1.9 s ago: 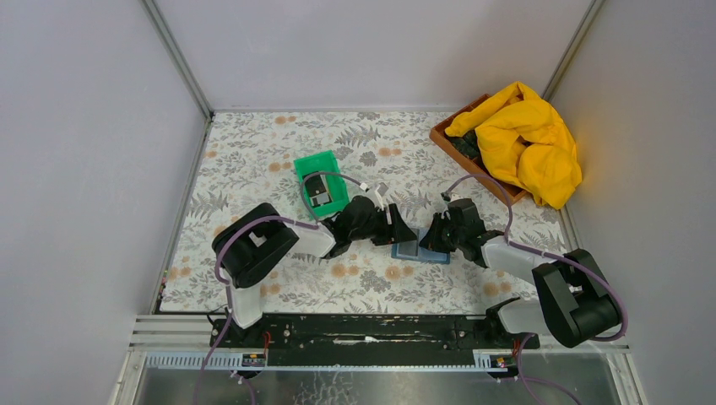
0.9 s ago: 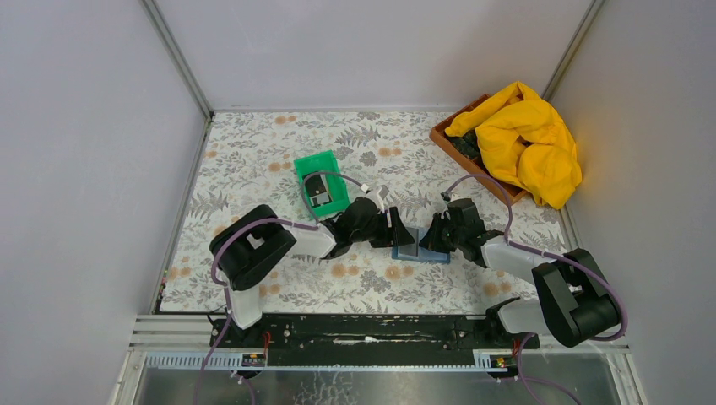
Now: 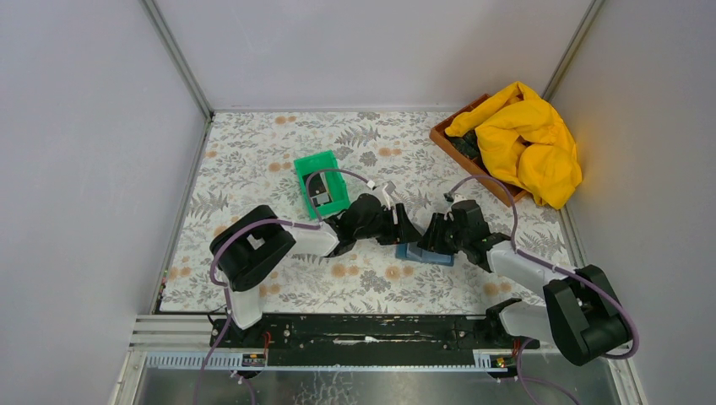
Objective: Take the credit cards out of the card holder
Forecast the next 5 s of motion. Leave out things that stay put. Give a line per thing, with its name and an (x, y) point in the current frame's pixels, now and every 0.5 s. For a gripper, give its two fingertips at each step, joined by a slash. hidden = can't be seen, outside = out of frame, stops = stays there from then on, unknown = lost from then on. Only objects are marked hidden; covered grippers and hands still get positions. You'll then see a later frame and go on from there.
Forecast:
robot's left gripper: (407, 238)/(422, 237) (408, 237)/(422, 235) (395, 233)/(409, 229) (374, 219)/(387, 214) (371, 219)/(384, 214) (371, 221)/(384, 216) (371, 223)/(384, 219) stops
robot's right gripper: (417, 243)/(426, 244) (414, 243)/(435, 245) (411, 243)/(435, 242) (405, 237)/(431, 236) (411, 235)/(432, 235) (415, 235)/(429, 236) (408, 234)/(433, 234) (406, 238)/(430, 236) (404, 240)/(427, 238) stops

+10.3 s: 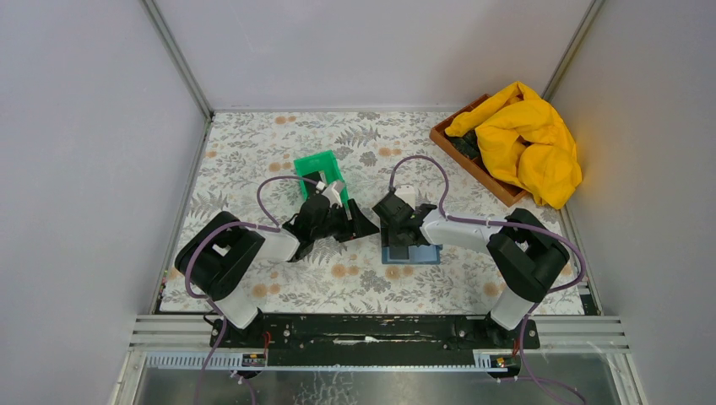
blue card holder: (411, 246) (403, 251) (399, 254) stops
grey card with black stripe: (398, 246) (392, 251) (389, 253) stops
robot's left gripper: (365, 231)/(378, 227) (366, 231)/(378, 227) (366, 229)/(378, 226) (367, 221)/(379, 218) (367, 227)/(377, 224) (379, 247)/(388, 246) (382, 258)/(390, 256) (382, 261)/(393, 259) (379, 261)/(391, 259) (379, 260)/(392, 258) (385, 262)/(399, 260)
robot's right gripper: (387, 240)/(408, 237) (381, 243)/(399, 241) (377, 245)/(395, 244) (378, 247)/(394, 248) stops

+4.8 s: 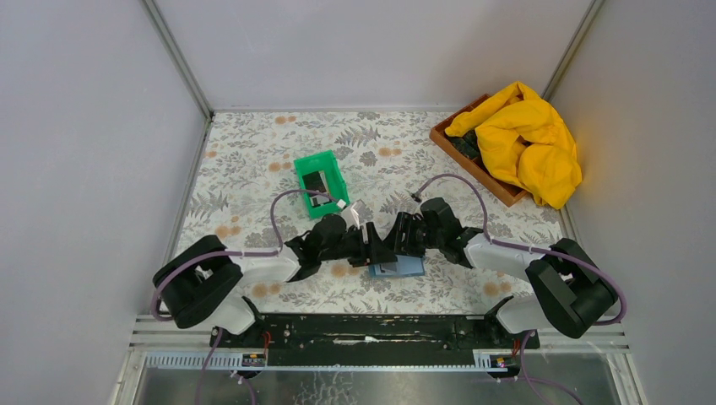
robot's left gripper: (384, 260)/(397, 258) (389, 261)/(403, 259) (389, 266)/(403, 263) (397, 256)/(411, 254) (402, 254)/(415, 252) (387, 266)/(387, 266) stops
robot's right gripper: (379, 248)/(392, 250) (381, 246)/(395, 248) (383, 245)/(402, 246) (394, 234)/(415, 237) (412, 229)/(424, 230) (401, 243)/(401, 243) (396, 253)/(396, 253) (396, 252)/(396, 252) (397, 254)/(397, 254) (385, 253)/(399, 253) (393, 258)/(396, 258)

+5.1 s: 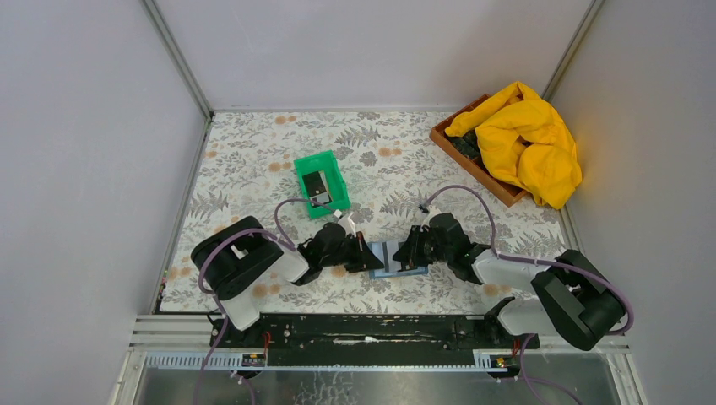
grey card with black stripe: (392, 256) (395, 255) (403, 253) (401, 230) (361, 183) (345, 182) (332, 187) (322, 191) stops
robot's left gripper: (383, 264)/(383, 264) (383, 263)/(383, 263) (383, 264)/(383, 264) (380, 252)/(380, 252) (329, 211)/(350, 212) (298, 208)/(319, 204) (301, 212)/(321, 208) (304, 215)/(324, 211) (307, 215)/(327, 212) (364, 235)/(381, 238) (386, 258)/(404, 260)
robot's right gripper: (393, 257)/(395, 257) (398, 255)/(399, 255) (405, 252)/(405, 252) (404, 233)/(404, 233) (364, 183)/(364, 183) (315, 164)/(315, 164) (311, 181)/(311, 181) (310, 178)/(319, 176) (316, 163)/(326, 159) (398, 195)/(398, 195) (422, 250)/(422, 250)

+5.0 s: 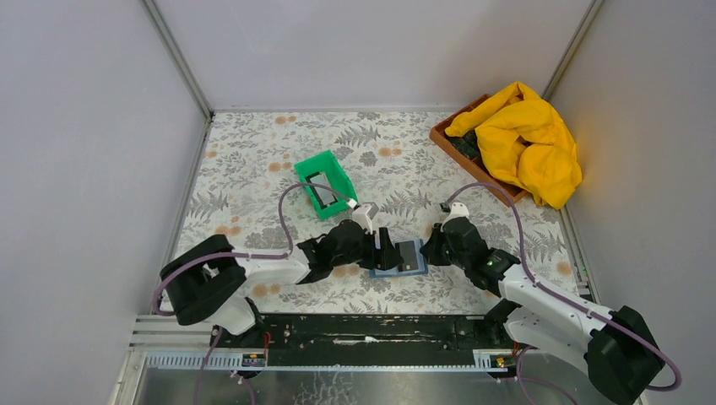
black credit card: (406, 256) (406, 256) (406, 256) (406, 256) (405, 256) (402, 255) (402, 254) (397, 253) (379, 235) (342, 189) (318, 157)
robot's left gripper: (386, 257)/(403, 260) (390, 262)/(409, 264) (390, 261)/(408, 263) (390, 261)/(408, 263) (390, 260)/(409, 262) (394, 260)/(410, 261) (396, 262)/(397, 262) (394, 259)/(394, 259) (382, 255)/(382, 255) (351, 206)/(351, 206) (319, 163)/(319, 163)
robot's right gripper: (421, 249)/(421, 249) (426, 262)/(426, 262) (424, 256)/(424, 256) (419, 258)/(419, 258) (417, 262)/(417, 262) (413, 261)/(413, 261) (413, 261)/(413, 261) (413, 260)/(413, 260) (417, 260)/(417, 260) (419, 261)/(419, 261) (413, 256)/(413, 256)

